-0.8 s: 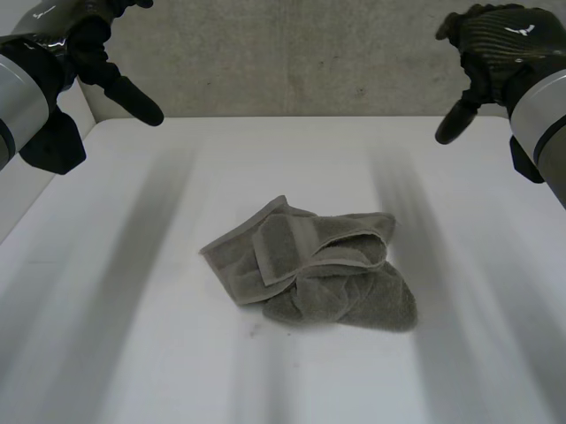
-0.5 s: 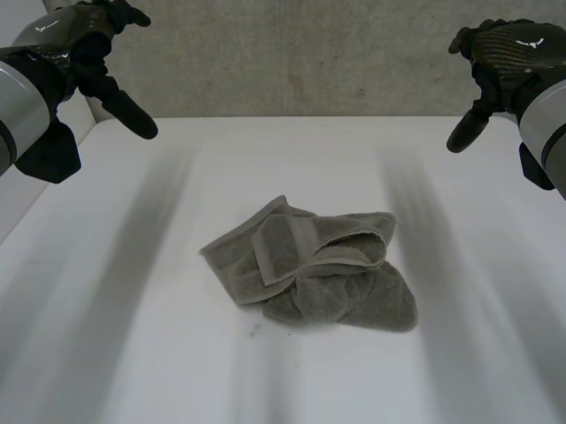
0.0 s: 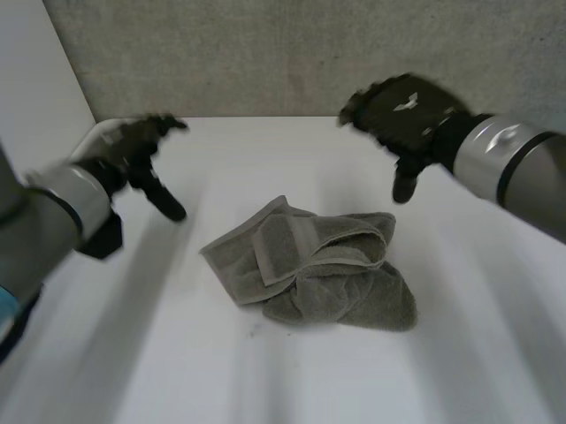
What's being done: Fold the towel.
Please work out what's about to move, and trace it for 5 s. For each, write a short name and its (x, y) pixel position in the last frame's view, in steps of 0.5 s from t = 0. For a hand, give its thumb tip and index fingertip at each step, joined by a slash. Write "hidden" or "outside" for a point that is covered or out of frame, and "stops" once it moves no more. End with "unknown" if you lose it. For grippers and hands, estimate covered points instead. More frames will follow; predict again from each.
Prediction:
gray towel: (312, 269) (313, 269) (315, 103) (281, 233) (275, 228) (267, 223) (261, 214) (281, 197) (301, 180) (308, 176) (295, 192)
left hand: (182, 217)/(186, 127) (253, 318)/(266, 257) (196, 38)/(191, 14) (208, 265)/(218, 250) (192, 203)/(203, 192) (174, 149)/(185, 140) (154, 127)/(163, 113) (155, 111)/(164, 93) (157, 95)/(165, 72) (153, 115)/(162, 81) (140, 187)/(153, 135)
right hand: (401, 200)/(341, 123) (297, 246)/(292, 231) outside (407, 301)/(385, 264) (365, 311)/(348, 251) (330, 317)/(317, 249) (335, 291)/(320, 265) (386, 197)/(373, 173) (437, 103)/(426, 82) (465, 74)/(456, 54) (460, 141)/(451, 124)

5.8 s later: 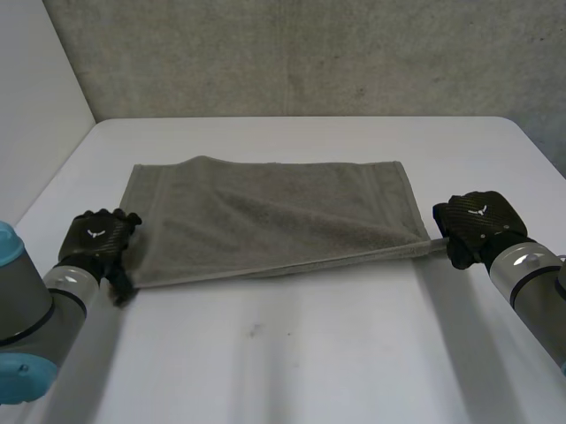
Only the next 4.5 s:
gray towel: (274, 218) (270, 213) (288, 240) (289, 241) (286, 236) (294, 234) (317, 237) (328, 248) (326, 247) (321, 244)
left hand: (121, 302)/(139, 222) (102, 258)/(107, 244) (84, 244)/(94, 233) (99, 239)/(107, 204) (122, 237)/(128, 170) (137, 236)/(140, 150) (140, 239)/(141, 152) (140, 239)/(141, 150) (142, 238)/(144, 148) (144, 237)/(147, 146)
right hand: (450, 248)/(442, 235) (450, 248)/(441, 235) (503, 242)/(490, 228) (497, 245)/(478, 214) (476, 252)/(451, 200) (474, 249)/(451, 201) (463, 236)/(452, 220) (295, 226)/(286, 214) (292, 220)/(282, 209) (329, 214)/(319, 203)

